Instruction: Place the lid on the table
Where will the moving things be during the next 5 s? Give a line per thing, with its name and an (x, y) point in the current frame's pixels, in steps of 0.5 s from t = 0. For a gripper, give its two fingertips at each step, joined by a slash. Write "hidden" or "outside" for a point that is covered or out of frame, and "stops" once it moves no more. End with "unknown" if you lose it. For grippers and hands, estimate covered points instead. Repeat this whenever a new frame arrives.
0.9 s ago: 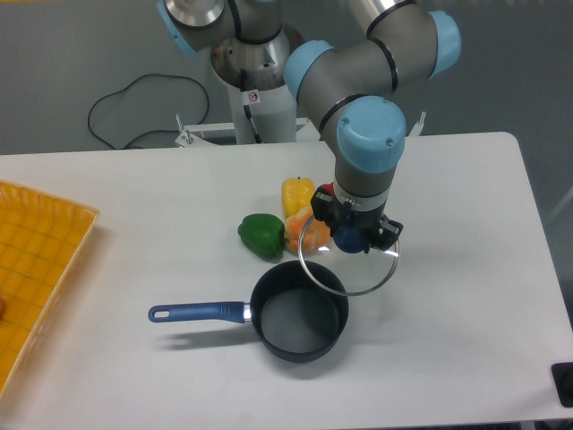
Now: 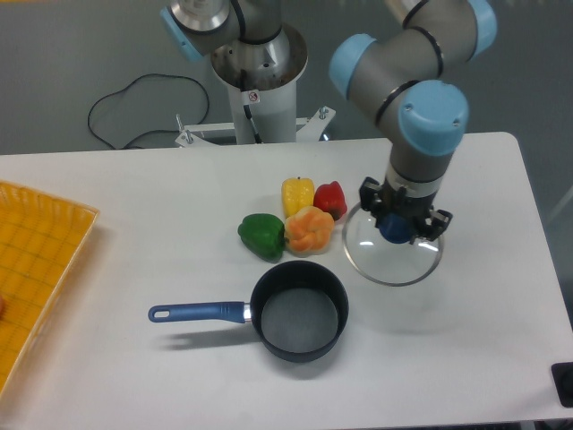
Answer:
glass lid with blue knob: (393, 243) (414, 248) (417, 259) (414, 268) (411, 276) (407, 285) (406, 288) (405, 291) (404, 294) stops
gripper: (411, 237)/(382, 223) (431, 245)/(404, 230) (434, 255)/(407, 241) (435, 271)/(409, 257) (431, 276)/(404, 263) (425, 284)/(398, 270) (424, 286)/(397, 273) (424, 291)/(397, 279) (421, 293)/(395, 281) (421, 294)/(394, 282) (419, 298)/(392, 286)

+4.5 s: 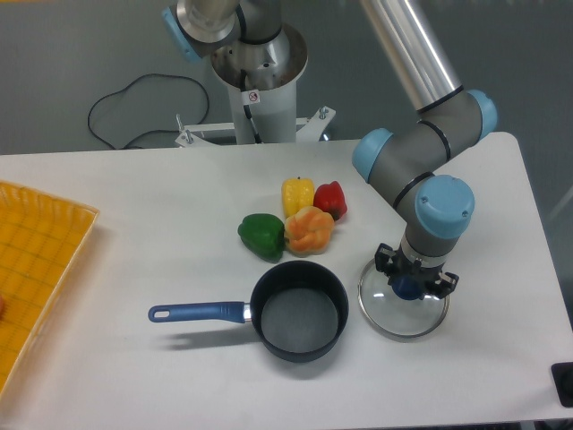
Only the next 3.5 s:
gripper: (421, 294)/(394, 282) (419, 298)/(392, 286) (419, 299)/(392, 287) (420, 301)/(390, 288) (429, 303)/(385, 283) (412, 295)/(368, 274) (417, 276)/(370, 256) (426, 256)/(386, 226)

